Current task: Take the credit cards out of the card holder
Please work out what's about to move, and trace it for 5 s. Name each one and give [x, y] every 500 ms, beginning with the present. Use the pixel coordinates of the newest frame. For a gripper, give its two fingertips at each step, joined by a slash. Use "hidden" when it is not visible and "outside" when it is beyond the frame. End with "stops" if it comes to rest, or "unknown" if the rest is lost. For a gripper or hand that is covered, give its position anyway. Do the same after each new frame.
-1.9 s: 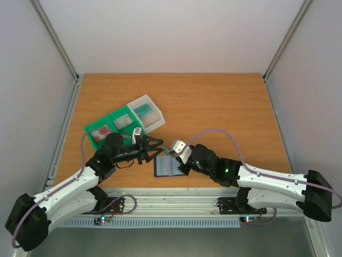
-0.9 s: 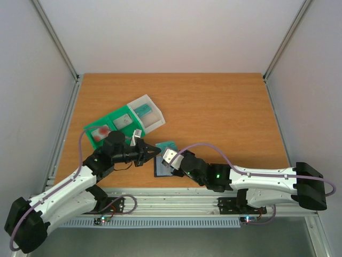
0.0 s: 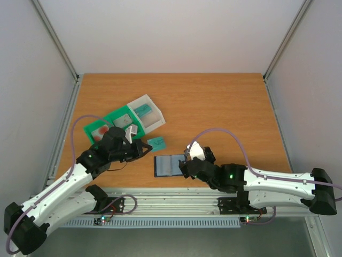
teal credit card: [157, 143] [148, 133] [143, 119] [142, 112] stops
robot's left gripper: [151, 148]/[151, 148] [146, 136]/[146, 136] [140, 121]/[140, 121] [140, 111]/[140, 111] [138, 109]/[138, 109] [140, 108]/[140, 108] [139, 108]/[139, 108] [135, 109]/[138, 106] [129, 109]/[141, 102] [133, 134]/[144, 129] [144, 155]/[152, 152]
robot's right gripper: [181, 163]/[196, 147] [186, 163]/[202, 148] [184, 165]/[200, 150] [185, 165]/[201, 151] [187, 164]/[203, 150] [188, 165]/[204, 151] [189, 165]/[206, 152] [188, 164]/[205, 151] [187, 165]/[204, 152] [178, 170]/[192, 158] [180, 165]/[188, 158]

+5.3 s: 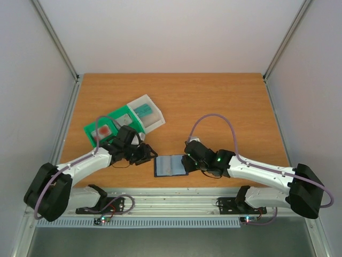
robot's left gripper: [150, 158]/[156, 155] [154, 159]/[159, 156] [156, 159]/[160, 156] [160, 160]/[163, 159] [161, 156]/[163, 155] [161, 158]/[163, 156] [160, 160]/[162, 159] [164, 162]/[165, 162] [167, 160]/[167, 160] [166, 159]/[166, 159] [168, 160]/[169, 159]
robot's right gripper: [183, 163]/[190, 157] [185, 166]/[192, 161] [185, 168]/[189, 165] [185, 169]/[189, 166] [183, 170]/[187, 167] [179, 169]/[184, 166] [182, 167]/[186, 164] [187, 167]/[192, 164] [190, 167]/[195, 164] [183, 171]/[187, 168] [183, 169]/[189, 165]

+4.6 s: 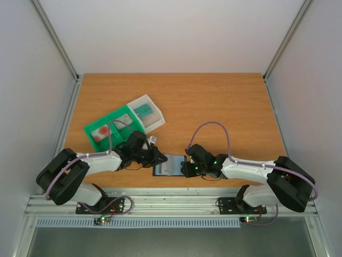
robot's left gripper: [166, 159]/[166, 159] [170, 161]/[172, 160] [173, 162]/[174, 161] [172, 162]/[174, 161] [178, 160]/[181, 158] [180, 161]/[184, 159] [176, 159]/[181, 157] [161, 161]/[166, 159] [157, 165]/[162, 163] stops
robot's right gripper: [182, 172]/[186, 169] [184, 169]/[190, 165] [181, 169]/[191, 162] [185, 164]/[193, 159] [189, 161]/[192, 158] [193, 161]/[196, 159] [187, 162]/[191, 159] [177, 166]/[180, 164] [171, 167]/[174, 165] stops

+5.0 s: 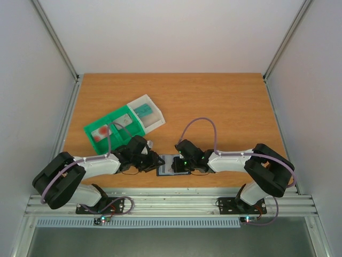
white patterned credit card: [168, 165] [169, 165] [170, 163] [172, 162] [174, 162] [177, 162] [179, 163] [181, 164] stops
robot's left gripper: [159, 165]/[164, 163] [161, 165]/[163, 163] [164, 162]/[166, 161] [168, 161]/[170, 159] [169, 164]/[171, 162] [171, 163]/[174, 161] [176, 163]/[179, 161] [173, 164]/[177, 162] [172, 165]/[174, 164] [176, 164]/[177, 163] [177, 163]/[177, 163]
robot's right gripper: [172, 167]/[172, 167] [172, 167]/[172, 167] [174, 167]/[174, 167] [173, 167]/[173, 166] [173, 167]/[175, 166] [176, 164]/[181, 161] [187, 158]/[194, 155] [187, 161]/[191, 158] [185, 164]/[186, 163] stops

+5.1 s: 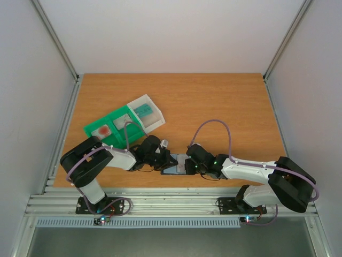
white patterned credit card: [182, 164] [182, 164] [182, 164] [182, 164] [182, 164] [179, 163] [174, 162] [169, 157] [171, 150] [173, 147] [174, 147]
robot's left gripper: [177, 163]/[177, 163] [176, 165]/[176, 165] [175, 165]/[177, 163] [176, 163]/[178, 162] [177, 162]/[177, 162] [174, 161]/[174, 161] [170, 160]/[170, 160] [164, 156]/[164, 156] [164, 148]/[164, 148] stops
robot's right gripper: [185, 166]/[186, 165] [185, 166]/[187, 165] [186, 166]/[187, 165] [186, 166]/[187, 165] [187, 166]/[188, 165] [187, 166]/[188, 166] [187, 166]/[188, 165] [186, 164]/[188, 163] [178, 160]/[186, 156] [176, 156]/[180, 154] [178, 155]/[178, 155]

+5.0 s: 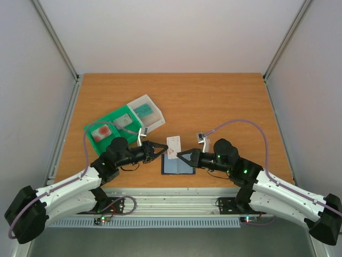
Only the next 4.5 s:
white patterned credit card: [174, 147] [177, 160] [174, 169] [171, 175] [168, 170] [154, 145] [131, 129] [125, 123] hidden hidden
robot's left gripper: [167, 147]/[167, 147] [161, 155]/[164, 156] [158, 167]/[160, 170] [159, 173]/[159, 173] [158, 169]/[158, 169] [146, 148]/[146, 148] [128, 132]/[128, 132] [124, 124]/[124, 124] [122, 117]/[122, 117] [122, 117]/[122, 117]
robot's right gripper: [178, 155]/[178, 155] [185, 168]/[185, 168] [183, 181]/[183, 181] [181, 181]/[181, 181] [182, 183]/[183, 171] [190, 172]/[198, 155] [199, 168]/[210, 152] [198, 168]/[209, 153] stops

